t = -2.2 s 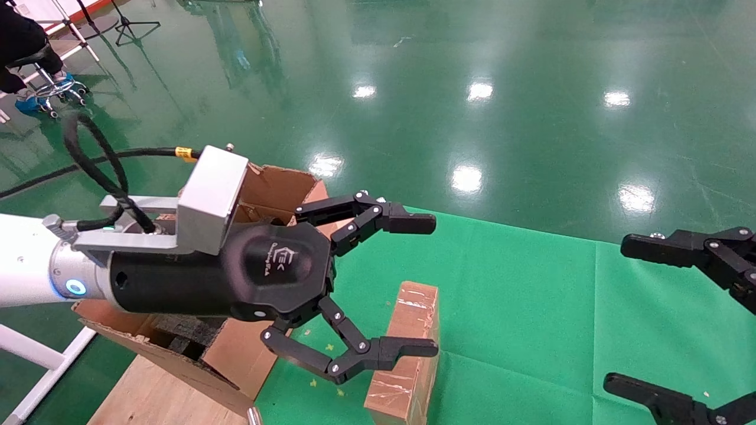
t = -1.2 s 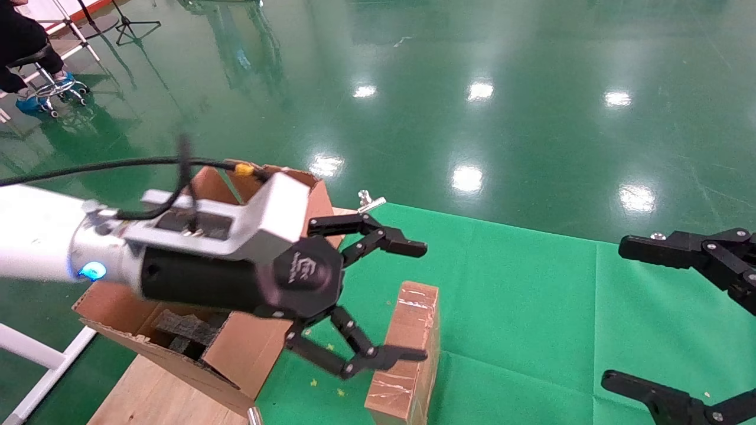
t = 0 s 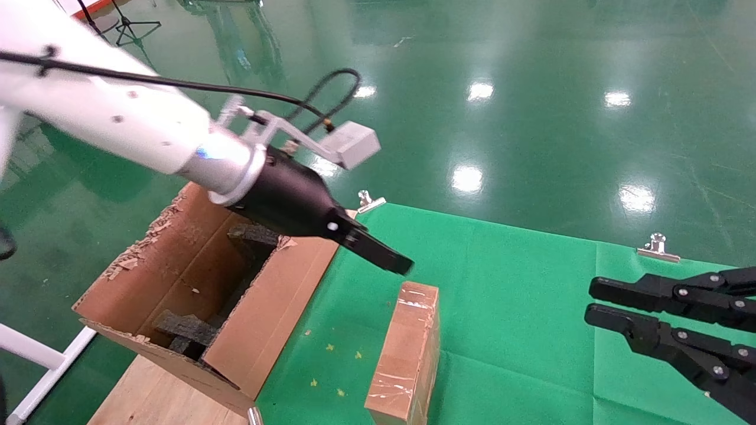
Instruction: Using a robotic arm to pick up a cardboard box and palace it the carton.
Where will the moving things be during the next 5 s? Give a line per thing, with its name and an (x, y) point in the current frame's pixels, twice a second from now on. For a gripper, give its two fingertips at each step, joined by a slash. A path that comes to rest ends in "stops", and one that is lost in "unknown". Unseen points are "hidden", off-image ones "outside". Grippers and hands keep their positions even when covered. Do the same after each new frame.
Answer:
small taped cardboard box: (405, 359) (405, 359) (405, 359) (408, 359) (411, 360) (407, 333) (342, 213) (184, 182) (169, 254) (171, 265) (179, 272)
robot's left gripper: (405, 282)/(375, 249) (443, 334)/(403, 300) (449, 368)/(408, 328) (448, 369)/(407, 330) (446, 369)/(411, 335) (431, 344)/(411, 325) (345, 181)/(337, 173) (201, 175)/(194, 170) (167, 235)/(161, 230) (163, 242)/(157, 238) (172, 260)/(166, 256)
robot's right gripper: (692, 365)/(697, 328) (691, 349)/(692, 341) (691, 348)/(692, 341) (691, 351)/(693, 339) (693, 373)/(700, 321) (708, 410)/(721, 300) outside/(736, 291) stops

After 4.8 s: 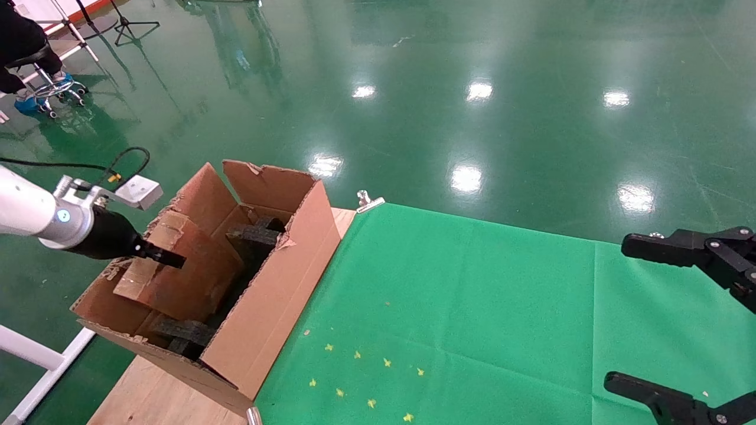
small taped cardboard box: (178, 272) (180, 272) (193, 279) (221, 300) (221, 300) (221, 300) (221, 300) (221, 300) hidden hidden hidden
robot's left gripper: (171, 256)/(165, 252) (171, 258)/(165, 255) (173, 259)/(160, 252) (204, 233)/(180, 219) (236, 188)/(209, 167) (284, 201)/(262, 175) (347, 226)/(331, 189) (394, 263)/(385, 207) (415, 324)/(416, 235) (414, 367)/(422, 254) (414, 359)/(421, 250)

